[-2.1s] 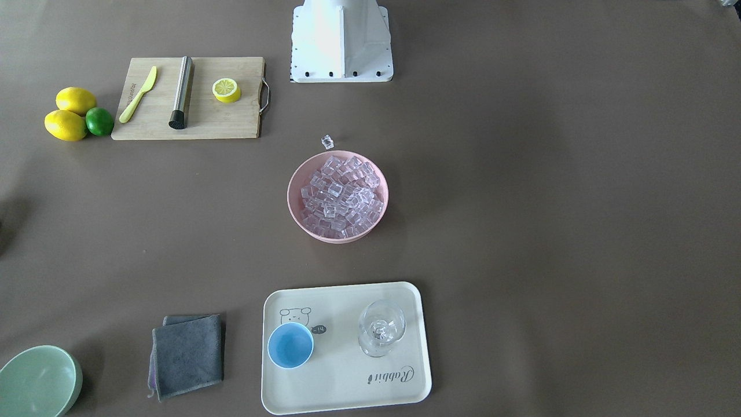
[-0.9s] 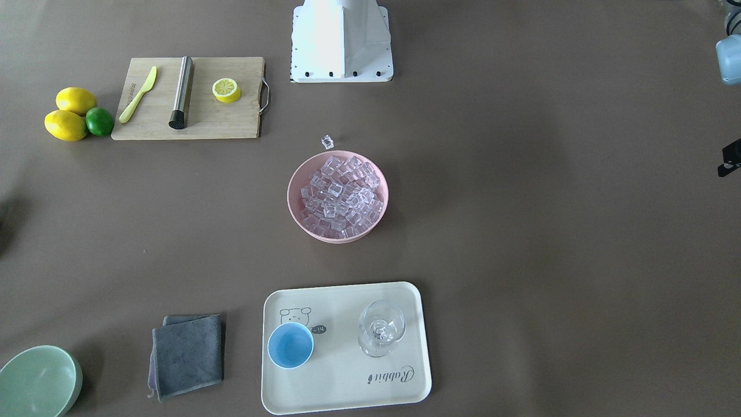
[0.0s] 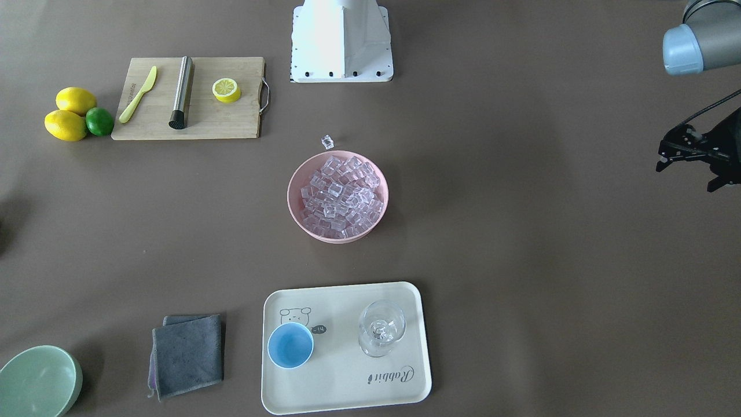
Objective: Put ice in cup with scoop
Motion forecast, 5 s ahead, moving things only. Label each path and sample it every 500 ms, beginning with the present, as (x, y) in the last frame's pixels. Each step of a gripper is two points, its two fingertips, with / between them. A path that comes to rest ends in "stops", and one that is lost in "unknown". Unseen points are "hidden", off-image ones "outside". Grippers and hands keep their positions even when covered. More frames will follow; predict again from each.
metal scoop: hidden hidden hidden hidden hidden hidden hidden (16, 242) (57, 225) (127, 195) (191, 174)
robot's left gripper: (705, 186)/(657, 168) (614, 191)/(575, 161) (512, 177)/(487, 140) (458, 178)/(444, 142) (421, 193)/(414, 158) (406, 210)/(403, 176) (394, 219)/(390, 185) (394, 220)/(386, 184) (390, 215)/(382, 179) (384, 210)/(377, 175) (382, 209)/(376, 174)
robot's right gripper: outside outside outside (2, 174)/outside outside outside (0, 176)/outside (20, 187)/(8, 191) (21, 178)/(8, 184) (69, 157)/(59, 165) (136, 140)/(128, 148)

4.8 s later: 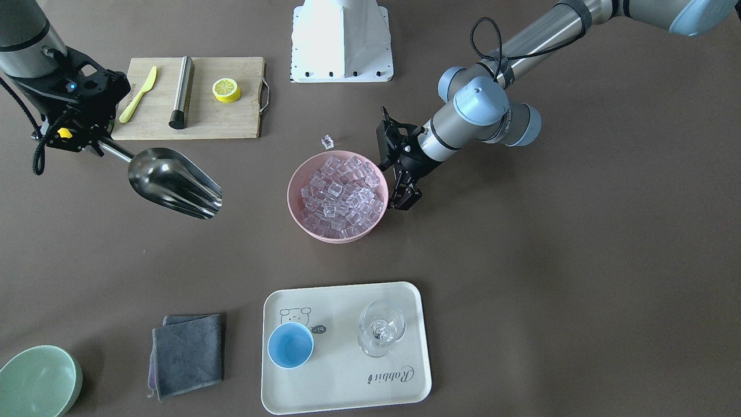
metal scoop: (166, 178) (222, 170) (252, 169) (270, 172) (287, 175) (300, 179) (307, 183) (306, 185) (308, 187) (313, 188) (319, 188)
clear ice cube: (364, 213) (364, 213) (364, 213) (364, 213) (364, 213) (366, 215) (373, 225) (383, 244) (390, 257) stops
clear ice cube: (364, 171) (364, 171) (364, 171) (364, 171) (364, 171) (366, 170) (367, 168) (366, 167) (366, 162) (366, 149) (366, 137)
robot's right gripper: (111, 145)/(102, 154) (165, 134)/(159, 143) (205, 140)/(200, 148) (215, 142)/(212, 151) (228, 147)/(226, 156) (245, 152)/(244, 161) (254, 162)/(253, 171) (252, 170)/(251, 178) (250, 172)/(248, 179) (260, 173)/(257, 181) (267, 173)/(263, 180)

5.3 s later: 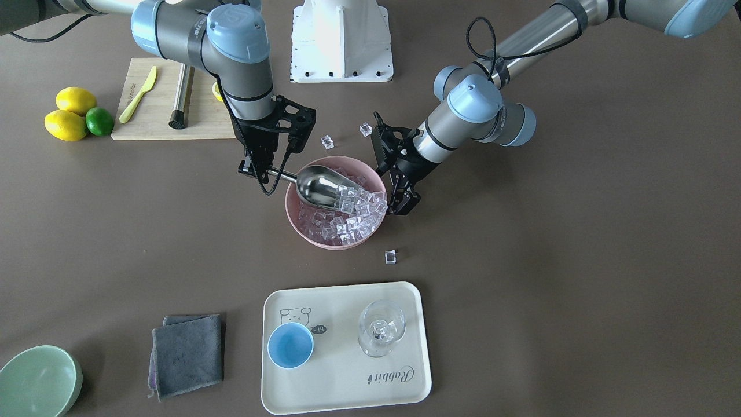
metal scoop: (323, 189) (321, 189) (310, 194) (295, 203) (276, 228) (255, 266) (243, 307) (244, 305) (247, 299) stops
small heap of clear ice cubes: (359, 202) (358, 202) (344, 208) (325, 218) (302, 244) (279, 284) (265, 326) (267, 323) stops
robot's left gripper: (381, 216)/(372, 181) (379, 215)/(371, 181) (380, 215)/(371, 181) (381, 215)/(373, 181) (387, 215)/(378, 181) (390, 212)/(381, 178) (420, 187)/(405, 153) (473, 172)/(448, 139) (581, 174)/(541, 143) outside/(712, 138) outside
robot's right gripper: (269, 173)/(265, 181) (270, 171)/(266, 179) (262, 169)/(257, 177) (251, 172)/(245, 180) (229, 188)/(222, 196) (210, 226)/(201, 234) (202, 254)/(192, 262) (199, 253)/(190, 261) (195, 243)/(186, 252) (190, 239)/(181, 248) (186, 240)/(177, 249)

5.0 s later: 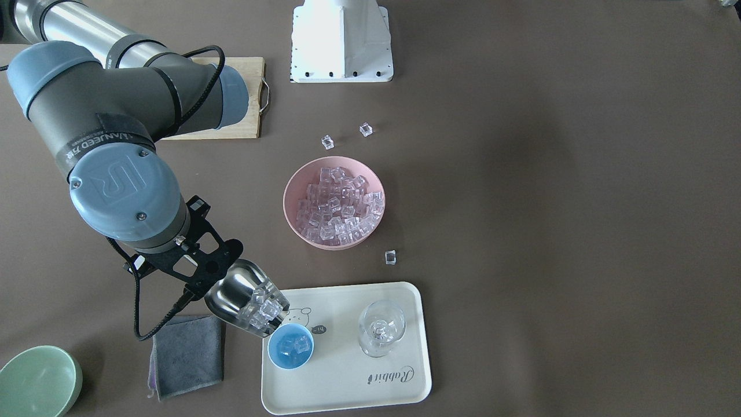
metal scoop: (244, 297) (221, 291) (197, 285) (167, 278) (61, 252) (15, 233) (0, 224) hidden hidden hidden hidden
small heap of clear ice cubes: (271, 320) (279, 329) (287, 338) (294, 346) stops
robot's right gripper: (185, 240)/(176, 249) (184, 247)/(174, 257) (180, 245)/(170, 255) (119, 220)/(109, 229) (50, 183)/(37, 188) (14, 171)/(2, 173) outside outside outside outside outside

